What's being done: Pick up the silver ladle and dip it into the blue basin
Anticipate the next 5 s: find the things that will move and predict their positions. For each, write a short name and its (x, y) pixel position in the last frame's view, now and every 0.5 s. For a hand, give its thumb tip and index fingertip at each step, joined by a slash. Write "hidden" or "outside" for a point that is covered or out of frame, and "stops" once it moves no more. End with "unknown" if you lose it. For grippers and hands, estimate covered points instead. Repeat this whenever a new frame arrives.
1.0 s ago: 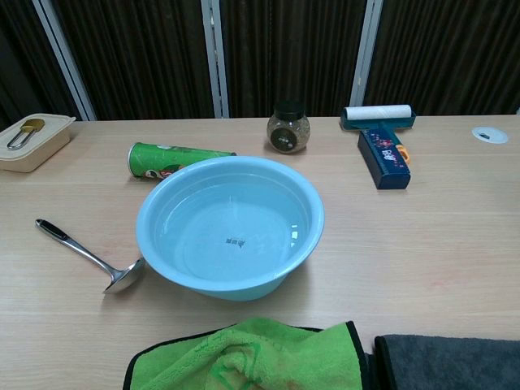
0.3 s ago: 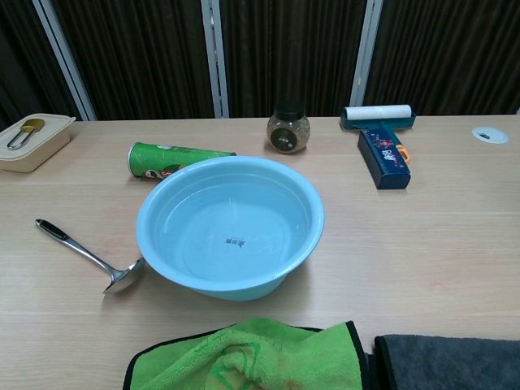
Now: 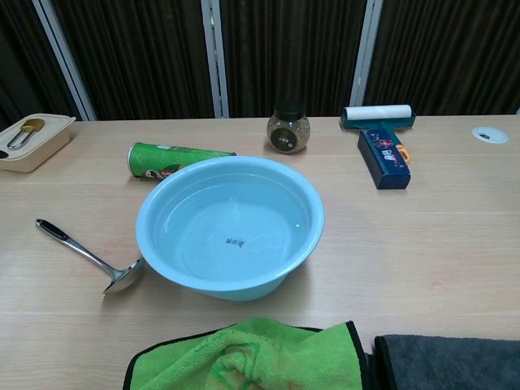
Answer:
silver ladle with black handle: (96, 260) (96, 260) (96, 260) (96, 260) (96, 260) (94, 260) (91, 251) (86, 270) (54, 283) (65, 254) (112, 177)
robot hand with orange fingertips: (0, 221)/(0, 203) (29, 233)/(43, 221) (52, 237)/(64, 226) (68, 246)/(79, 233) (66, 253)/(76, 239) (64, 253)/(71, 240) (59, 253)/(57, 246) (36, 272)/(38, 261) (0, 263)/(0, 246) (3, 228)/(3, 212) (43, 165)/(45, 153)

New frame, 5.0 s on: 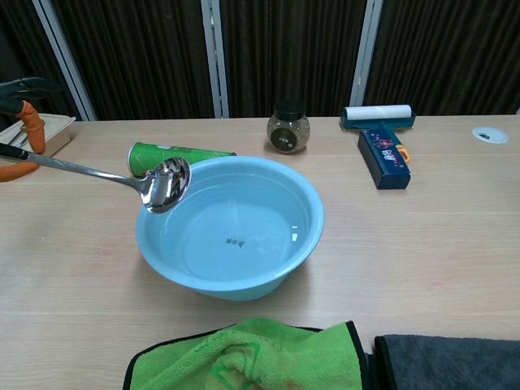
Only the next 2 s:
silver ladle with black handle: (109, 176) (162, 184) (195, 198) (202, 215) (201, 211)
robot hand with orange fingertips: (38, 165)/(41, 153) (108, 172)/(109, 163) (148, 184)/(150, 174) (156, 199)/(159, 189) (154, 197)/(156, 187)

